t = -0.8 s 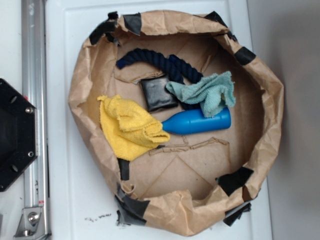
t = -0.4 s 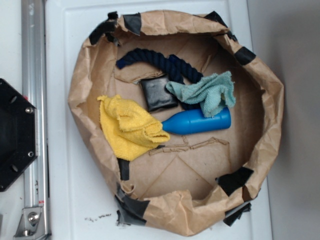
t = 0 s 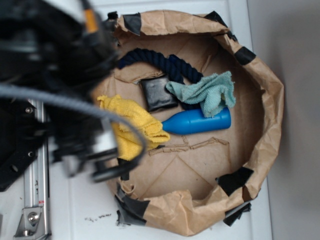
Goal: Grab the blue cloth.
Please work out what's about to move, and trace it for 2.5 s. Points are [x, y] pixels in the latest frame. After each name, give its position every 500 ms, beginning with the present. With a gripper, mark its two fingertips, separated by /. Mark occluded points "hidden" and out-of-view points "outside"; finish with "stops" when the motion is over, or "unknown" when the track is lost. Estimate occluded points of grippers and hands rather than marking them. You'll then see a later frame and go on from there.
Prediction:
light blue cloth: [206, 92] [207, 92] [208, 92] [209, 92] [212, 90] [216, 89]
black robot gripper: [75, 135]/[102, 120] [163, 109]/[190, 97] [180, 102]/[204, 92] [198, 96]/[217, 87] [206, 92]/[220, 85] [211, 89]/[220, 85]

